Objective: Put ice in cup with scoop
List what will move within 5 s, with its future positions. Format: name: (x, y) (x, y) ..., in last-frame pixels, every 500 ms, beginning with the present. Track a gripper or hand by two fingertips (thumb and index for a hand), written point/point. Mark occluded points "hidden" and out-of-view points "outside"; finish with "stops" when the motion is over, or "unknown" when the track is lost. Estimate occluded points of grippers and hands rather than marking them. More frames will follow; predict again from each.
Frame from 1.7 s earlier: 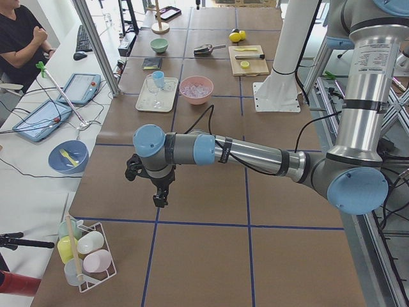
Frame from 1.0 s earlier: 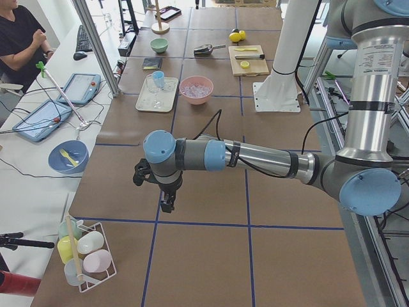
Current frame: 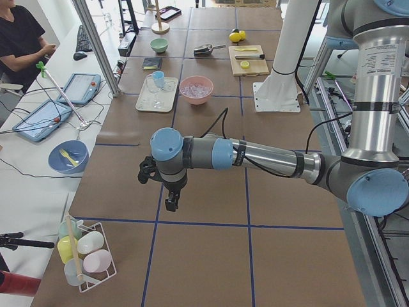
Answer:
robot's left gripper: (175, 207)/(182, 184) (176, 206)/(182, 184) (167, 190)/(178, 171) (170, 158)/(187, 147) (184, 132)/(201, 128) (191, 114)/(207, 113) (191, 107)/(206, 108) (188, 107)/(203, 108) stops
robot's right gripper: (198, 7)/(198, 2) (199, 6)/(199, 1) (200, 10)/(199, 5) (201, 14)/(199, 10) (202, 15)/(200, 12) (203, 17)/(201, 13) (205, 20)/(202, 16) (208, 24)/(206, 21) (212, 33)/(211, 28) (216, 46)/(216, 39) (219, 51)/(220, 44)

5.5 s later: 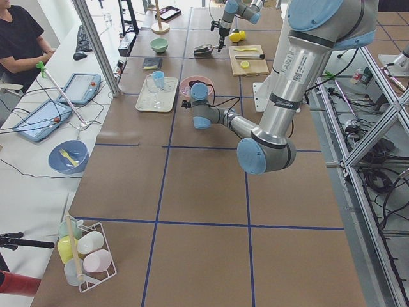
metal scoop: (206, 49) (206, 47) (205, 44) (202, 48) (199, 52) (197, 55) (198, 58) (199, 61) (200, 64) (200, 67) (201, 71)
robot's right gripper: (219, 51)/(220, 46) (221, 46)/(221, 45) (220, 42)/(219, 40) (217, 42)/(216, 41) (214, 48)/(213, 47) (211, 49)/(209, 47) (212, 46)/(209, 44) (211, 46)/(208, 44) (209, 48)/(206, 46) (208, 48)/(205, 47) (209, 52)/(206, 51)

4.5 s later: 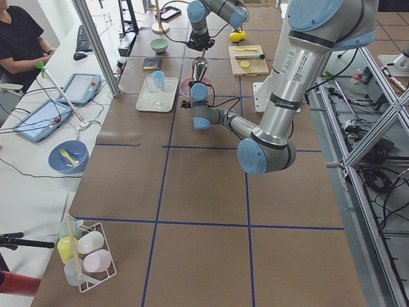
metal scoop: (200, 67) (201, 71) (201, 74) (202, 77) (203, 78) (204, 78) (203, 79) (203, 79) (202, 79) (200, 76) (192, 67)
hand on the left: (51, 52)/(54, 55) (50, 54)/(54, 56) (49, 55)/(53, 57) (48, 57)/(52, 59) (47, 58)/(51, 60) stops
robot's right gripper: (208, 48)/(205, 47) (209, 52)/(206, 51) (211, 55)/(207, 54) (210, 61)/(207, 60) (210, 65)/(207, 64) (211, 66)/(208, 65) (211, 70)/(208, 69) (211, 72)/(208, 71) (211, 71)/(208, 70) (211, 70)/(208, 69) (207, 60)/(204, 59)

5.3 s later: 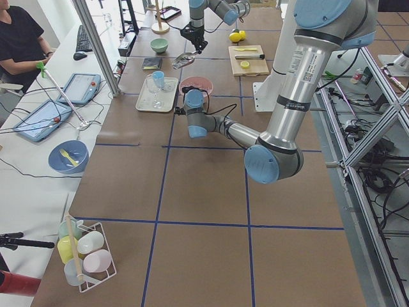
metal scoop: (185, 59) (175, 59) (168, 60) (167, 60) (167, 59) (167, 57) (167, 55) (167, 55) (177, 45) (187, 36) (194, 34)
robot's left gripper: (180, 114)/(195, 115) (176, 122)/(192, 122) (176, 123)/(192, 123) (176, 123)/(193, 123) (176, 123)/(193, 123) (176, 122)/(193, 123) (177, 122)/(193, 122) (174, 122)/(190, 123) (165, 127)/(183, 127) (156, 140)/(174, 142) (149, 162)/(168, 159)
robot's right gripper: (201, 53)/(198, 52) (191, 52)/(189, 50) (186, 52)/(184, 51) (183, 52)/(182, 50) (183, 47)/(181, 45) (183, 42)/(180, 40) (182, 39)/(180, 37) (183, 39)/(181, 37) (191, 37)/(190, 35) (204, 34)/(203, 32) (212, 36)/(212, 34)

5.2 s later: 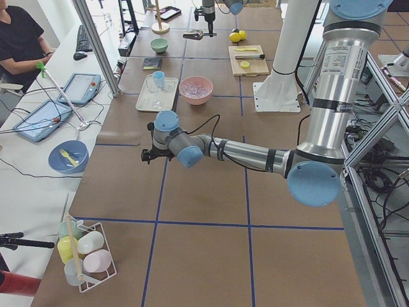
metal scoop: (196, 35) (201, 43) (203, 45) (205, 47) stops
robot's left gripper: (149, 172)/(169, 168) (157, 191)/(176, 185) (158, 193)/(177, 186) (158, 192)/(177, 186) (157, 192)/(177, 186) (157, 192)/(177, 185) (152, 199)/(172, 191) (154, 218)/(172, 203) (162, 226)/(175, 206) (169, 221)/(178, 199) (176, 206)/(181, 183)
robot's right gripper: (214, 39)/(214, 37) (218, 45)/(218, 44) (220, 47)/(220, 45) (221, 48)/(221, 46) (222, 49)/(222, 47) (222, 50)/(221, 43) (217, 39)/(217, 32) (213, 26)/(213, 19) (210, 17)/(209, 11) (209, 12)/(208, 6) (208, 12)/(206, 6)

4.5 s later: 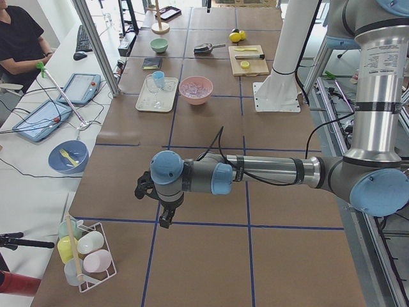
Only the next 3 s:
robot's left gripper: (169, 222)/(178, 199) (176, 206)/(180, 183) (175, 217)/(180, 194) (171, 218)/(176, 196) (176, 205)/(178, 183) (177, 202)/(179, 180) (174, 198)/(177, 177)

